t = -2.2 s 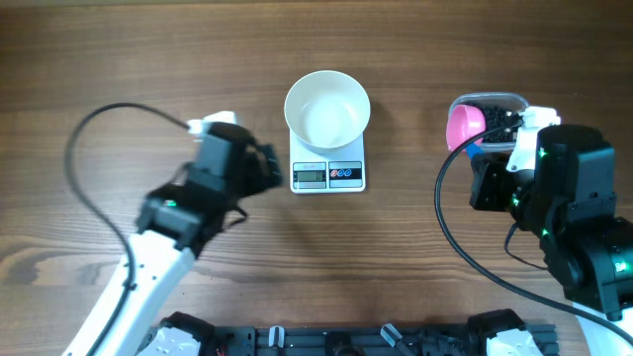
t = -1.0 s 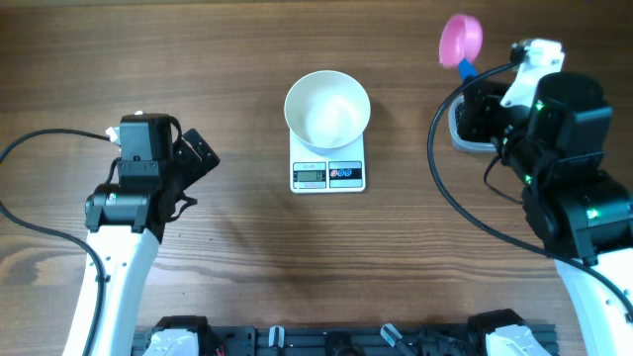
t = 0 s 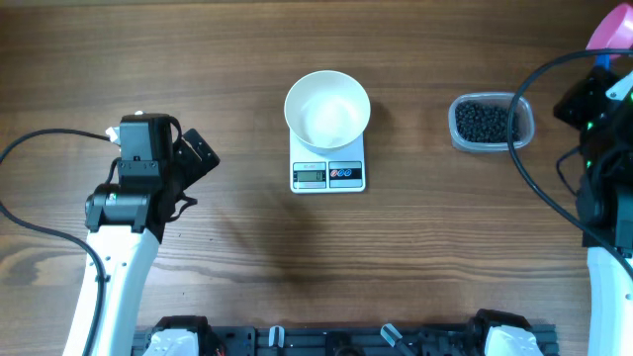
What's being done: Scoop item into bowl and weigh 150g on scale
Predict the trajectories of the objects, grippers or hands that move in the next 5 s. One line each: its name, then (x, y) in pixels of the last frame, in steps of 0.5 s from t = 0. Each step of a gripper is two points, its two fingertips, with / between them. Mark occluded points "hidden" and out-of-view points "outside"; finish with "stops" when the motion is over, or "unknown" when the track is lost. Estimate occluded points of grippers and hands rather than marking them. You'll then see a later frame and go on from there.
pink scoop with blue handle: (610, 36) (609, 51) (608, 66) hidden (623, 50) (600, 48) (571, 46) (541, 43) (519, 50) (509, 68) (505, 75)
robot's left gripper: (159, 177)/(202, 146) (159, 177)/(202, 146) (159, 177)/(202, 146) (159, 177)/(202, 146) (159, 177)/(202, 146) (159, 177)/(202, 146) (159, 176)/(202, 145) (203, 161)/(247, 149) (260, 168)/(305, 181) (257, 170)/(305, 189) (248, 171)/(288, 193)
robot's right gripper: (598, 72)/(603, 75) (589, 88)/(591, 93) (596, 85)/(597, 90) (615, 95)/(619, 99) (611, 75)/(616, 79) (609, 62)/(614, 66) (562, 72)/(567, 75) (535, 69)/(540, 71) (526, 69)/(531, 71) (515, 94)/(519, 96) (512, 98)/(517, 100)

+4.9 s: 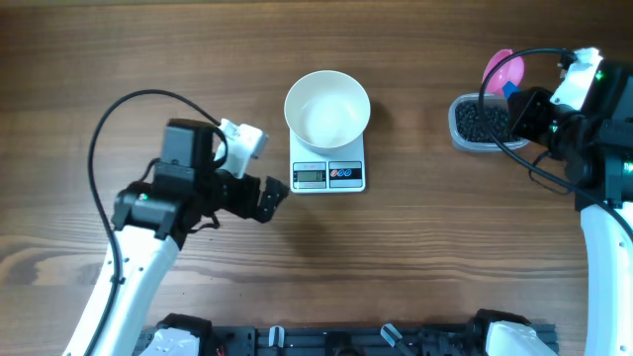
pink scoop with blue handle: (504, 76) (505, 73) (506, 70) (508, 65) (508, 62) (508, 62) (514, 71) (524, 84) (523, 95) (518, 106) (509, 109)
robot's left gripper: (245, 172)/(287, 191) (254, 166)/(292, 193) (245, 155)/(292, 174) (250, 154)/(297, 174) (256, 153)/(301, 175) (262, 153)/(306, 177) stops
robot's right gripper: (512, 98)/(517, 100) (512, 98)/(517, 100) (514, 93)/(518, 95) (516, 88)/(520, 90) (516, 87)/(520, 89) (516, 87)/(520, 89) (516, 88)/(520, 90) (528, 107)/(533, 109) (531, 116)/(536, 118) (522, 120)/(528, 121) (511, 127)/(515, 127)

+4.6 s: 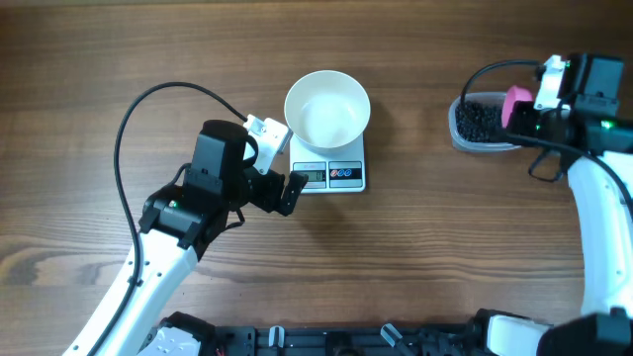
pink scoop with blue handle: (517, 108) (507, 109) (497, 111) (498, 116) (498, 118) (494, 119) stops
robot's right gripper: (519, 122)/(524, 123) (509, 128)/(514, 128) (497, 134)/(501, 134) (494, 135)/(499, 136) (499, 135)/(503, 136) (489, 144)/(492, 145) (486, 143)/(490, 144) (494, 142)/(497, 143) (490, 146)/(494, 147) (490, 144)/(493, 145) (496, 144)/(498, 145)

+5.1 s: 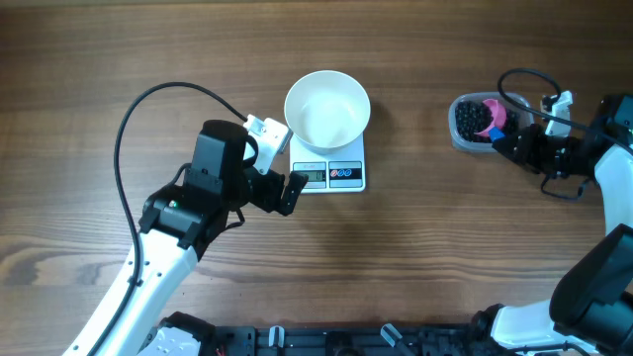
pink scoop with blue handle: (493, 120) (490, 118) (499, 116) (512, 111) (492, 104) (451, 95) (383, 99) (348, 102) (334, 93) (331, 90) (342, 84)
robot's right gripper: (495, 145)/(497, 146) (493, 142)/(495, 144) (503, 139)/(505, 141) (523, 140)/(524, 142) (525, 126)/(524, 128) (479, 125)/(478, 127) (408, 126)/(408, 127) (370, 122)/(372, 122) (355, 123)/(358, 121) (354, 122)/(357, 119) (364, 117)/(367, 114)

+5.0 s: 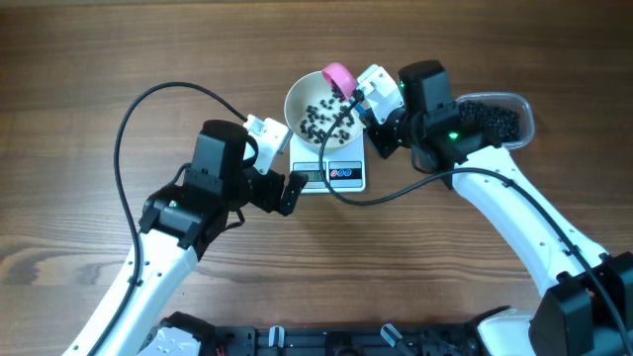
pink scoop with blue handle: (342, 84) (346, 79) (374, 75) (502, 78) (519, 89) (509, 102) (500, 116) (490, 118) (481, 121) stops
robot's right gripper: (364, 117)/(367, 114) (361, 112)/(364, 109) (380, 105)/(384, 103) (515, 111)/(520, 111) (513, 130)/(518, 130) (504, 142)/(509, 142) (497, 147)/(501, 147) (485, 148)/(490, 148) (473, 151)/(477, 151) (476, 151)/(480, 151) (480, 152)/(484, 152)

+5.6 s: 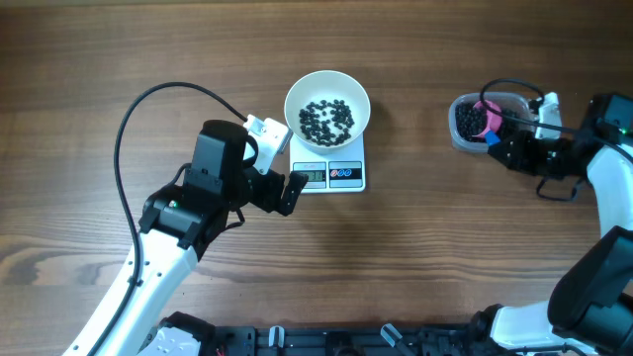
pink scoop with blue handle: (488, 122) (487, 117) (498, 115) (485, 110) (445, 103) (406, 95) (365, 101) (344, 99) (345, 86) stops
robot's right gripper: (491, 150)/(494, 151) (491, 145)/(493, 146) (505, 145)/(507, 146) (507, 141)/(508, 144) (503, 131)/(502, 133) (433, 127)/(433, 128) (378, 136)/(380, 135) (362, 130)/(365, 129) (359, 123)/(362, 121) (364, 121)/(367, 118) (368, 123)/(371, 120)

